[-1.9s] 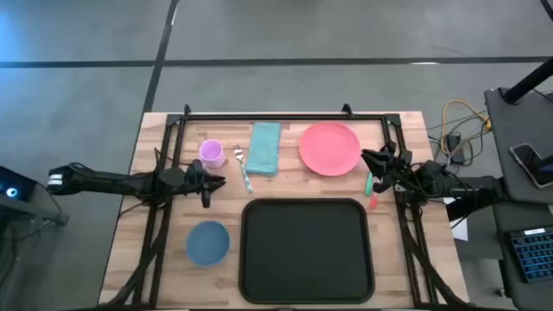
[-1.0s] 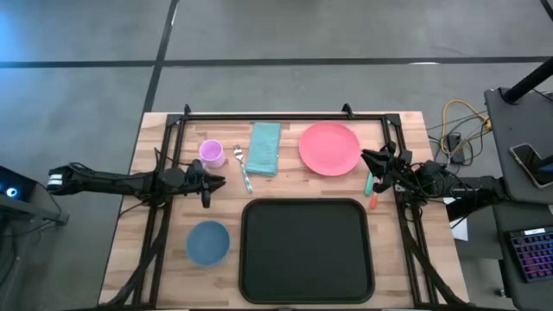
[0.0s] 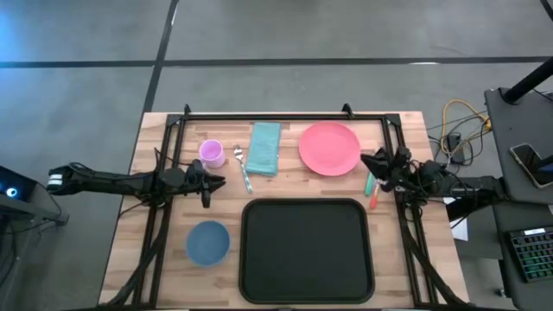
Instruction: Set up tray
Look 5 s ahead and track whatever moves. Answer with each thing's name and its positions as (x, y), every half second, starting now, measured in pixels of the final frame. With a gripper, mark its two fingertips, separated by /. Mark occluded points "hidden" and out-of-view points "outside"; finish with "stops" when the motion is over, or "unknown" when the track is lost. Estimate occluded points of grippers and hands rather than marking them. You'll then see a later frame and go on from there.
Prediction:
pink plate: (329, 149) (329, 149) (329, 149) (329, 149) (329, 149) (329, 147) (324, 145) (320, 150) (322, 158) (322, 162) (322, 164)
robot's right gripper: (360, 159)/(359, 157) (344, 180)/(344, 180) (343, 176)/(344, 178) (354, 177)/(358, 181) (346, 165)/(353, 176) (347, 158)/(352, 165) (353, 157)/(353, 157) (342, 152)/(342, 152) (350, 160)/(351, 160) (342, 161)/(354, 161) (337, 154)/(351, 152)

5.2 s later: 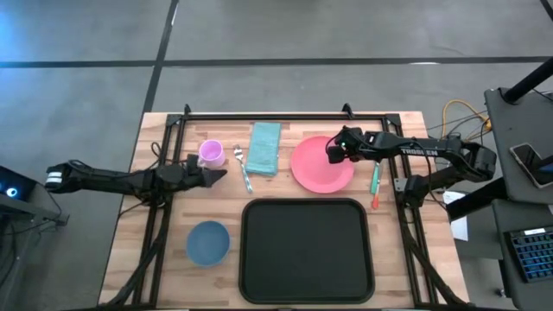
purple mug: (212, 154) (212, 154) (212, 154) (212, 154) hidden hidden hidden hidden hidden hidden (255, 222)
robot's left gripper: (227, 170)/(228, 170) (216, 154)/(218, 156) (207, 151)/(215, 161) (208, 154)/(214, 165) (214, 154)/(219, 165) (216, 160)/(219, 166) (223, 160)/(223, 160) (247, 183)/(247, 183) (263, 220)/(263, 220) (266, 230)/(266, 231) (266, 220)/(271, 229)
robot's right gripper: (337, 154)/(351, 152) (337, 154)/(351, 152) (337, 154)/(351, 152) (337, 155)/(351, 153) (338, 155)/(351, 152) (338, 155)/(350, 152) (338, 155)/(349, 153) (338, 159)/(348, 157) (346, 168)/(355, 163) (353, 177)/(363, 174) (347, 176)/(356, 179)

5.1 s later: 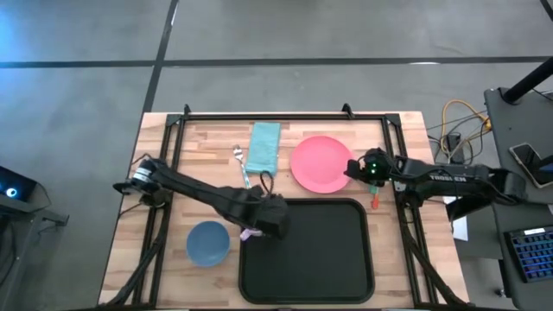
pink plate: (322, 164) (317, 163) (312, 162) (310, 185) (310, 224) (305, 251) (299, 257) stops
robot's left gripper: (274, 211)/(279, 221) (296, 151)/(300, 158) (280, 163)/(284, 170) (258, 160)/(263, 167) (257, 170)/(262, 176) (241, 182)/(247, 188) (227, 210)/(231, 217) (208, 212)/(212, 220) (209, 218)/(210, 227) (210, 218)/(211, 227) (209, 223)/(209, 224)
robot's right gripper: (345, 173)/(354, 177) (339, 165)/(344, 167) (336, 159)/(336, 159) (347, 163)/(348, 163) (342, 218)/(342, 218) (326, 233)/(327, 232) (321, 215)/(327, 204) (324, 208)/(329, 194) stops

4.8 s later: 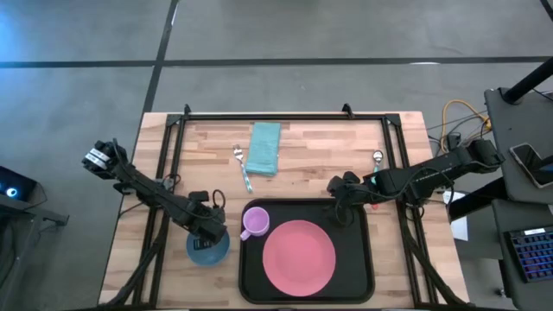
blue bowl: (207, 244) (211, 250) (234, 252) (289, 250) (300, 262) stops
robot's left gripper: (208, 220)/(208, 226) (211, 229)/(211, 229) (231, 228)/(231, 228) (288, 225)/(288, 225) (301, 238)/(301, 238) (299, 236)/(299, 238) (299, 227)/(300, 236) (251, 167)/(259, 171) (243, 168)/(250, 167) (238, 165)/(245, 165) (227, 171)/(233, 174)
robot's right gripper: (324, 208)/(329, 196) (325, 208)/(330, 197) (327, 210)/(331, 199) (340, 201)/(346, 192) (347, 193)/(354, 185) (345, 196)/(352, 188) (345, 196)/(352, 188) (344, 192)/(351, 185) (346, 191)/(355, 185) (338, 181)/(347, 178) (294, 175)/(302, 175)

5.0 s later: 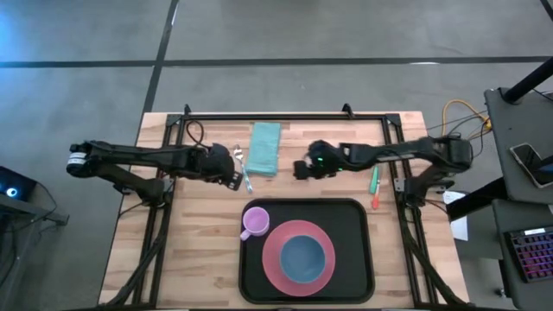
folded teal napkin: (264, 149) (264, 149) (263, 149) (260, 149) (264, 150) (278, 151) (287, 154) stops
robot's left gripper: (227, 171)/(233, 174) (216, 172)/(222, 177) (209, 173)/(215, 176) (208, 172)/(214, 175) (208, 171)/(214, 174) (210, 169)/(216, 172) (212, 168)/(218, 171) (212, 167)/(218, 170) (213, 167)/(219, 170) (216, 166)/(222, 167) (226, 165)/(231, 167)
robot's right gripper: (294, 175)/(302, 175) (273, 163)/(283, 163) (269, 162)/(279, 163) (258, 169)/(267, 171) (266, 168)/(266, 168) (279, 168)/(279, 168) (300, 167)/(302, 165) (299, 162)/(306, 151) (298, 133)/(309, 130) (292, 133)/(302, 132) (295, 159)/(300, 151)

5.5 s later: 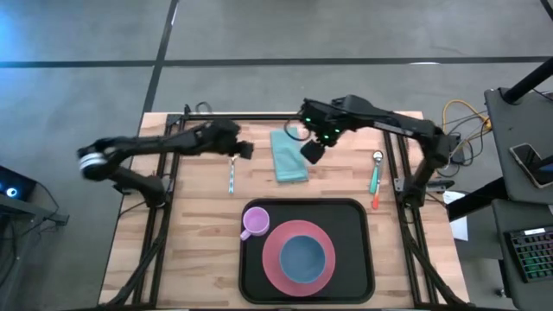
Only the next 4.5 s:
folded teal napkin: (289, 155) (289, 155) (289, 155) (289, 155) (290, 155) (292, 158) (293, 159) (293, 159) (294, 162) (297, 165)
robot's left gripper: (248, 148)/(254, 149) (269, 137)/(274, 141) (269, 125)/(274, 127) (269, 135)/(274, 137) (275, 145)/(280, 148) (277, 149)/(282, 152) (277, 147)/(280, 150) (277, 148)/(277, 148) (279, 149)/(279, 149) (284, 153)/(284, 153)
robot's right gripper: (315, 151)/(322, 143) (333, 157)/(342, 152) (331, 157)/(340, 152) (329, 153)/(338, 148) (327, 149)/(337, 144) (327, 152)/(336, 147) (327, 153)/(336, 149) (325, 154)/(334, 150) (309, 154)/(317, 152) (307, 134)/(314, 134)

